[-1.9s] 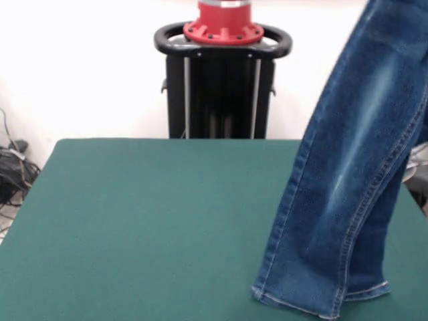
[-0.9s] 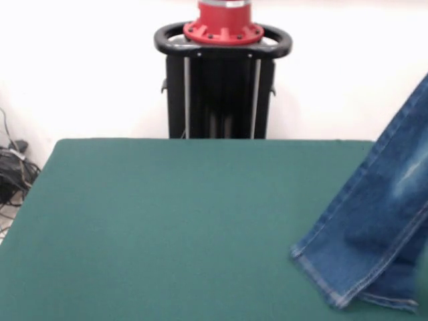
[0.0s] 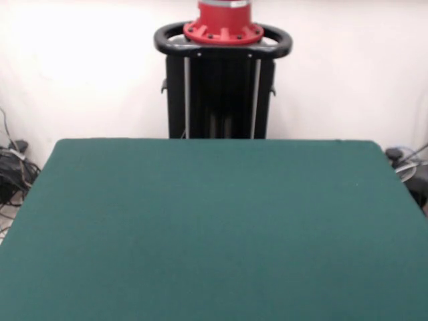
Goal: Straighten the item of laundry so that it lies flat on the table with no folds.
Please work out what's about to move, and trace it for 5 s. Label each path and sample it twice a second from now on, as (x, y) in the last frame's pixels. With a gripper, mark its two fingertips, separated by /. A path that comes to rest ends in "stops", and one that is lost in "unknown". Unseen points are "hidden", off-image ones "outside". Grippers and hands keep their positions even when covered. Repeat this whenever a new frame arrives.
blue jeans: hidden (425, 198) (424, 187) (422, 161) (416, 135) (403, 121) (372, 129) (339, 145) (315, 161) (301, 166) (284, 168)
gripper: outside outside outside outside outside outside (331, 11)/(331, 11) (271, 50)/(271, 50) (241, 78)/(241, 78) (214, 92)/(214, 92) (191, 90)/(191, 90)

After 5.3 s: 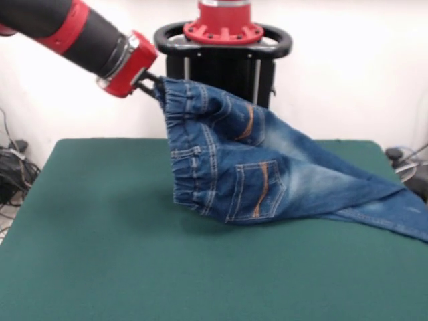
blue jeans: (273, 170) (261, 175) (249, 176) (230, 177) (214, 178) (205, 179) (200, 180) (195, 182) (193, 182) (199, 191) (202, 194)
gripper: (169, 94)/(169, 94) (149, 103)/(149, 103) (134, 104)/(134, 104) (110, 104)/(110, 104) (88, 108)/(88, 108) (78, 115)/(78, 115) (74, 119)/(74, 119) (67, 123)/(67, 123) (64, 124)/(62, 128) (65, 119)/(54, 136) (48, 99)/(35, 117)

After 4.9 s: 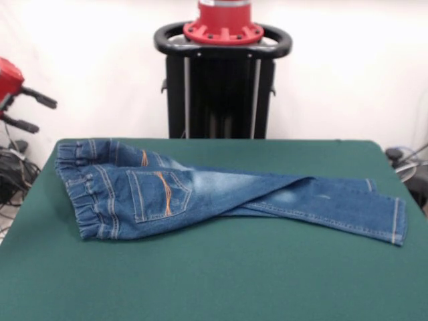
gripper: (52, 104)/(39, 121) (24, 74)/(5, 91) (57, 41)/(35, 62) (110, 60)/(88, 82) (122, 102)/(102, 123) (134, 179)/(114, 193) (217, 163)/(195, 181) (262, 172)/(239, 187) (293, 185)/(272, 196) (256, 197)/(232, 206) (263, 208)/(240, 216)

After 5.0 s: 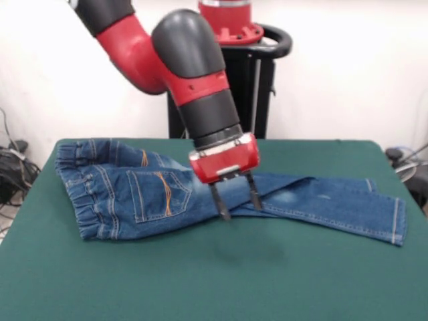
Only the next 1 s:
gripper: (259, 208)/(236, 216) (298, 201)/(277, 209) (294, 192)/(273, 197)

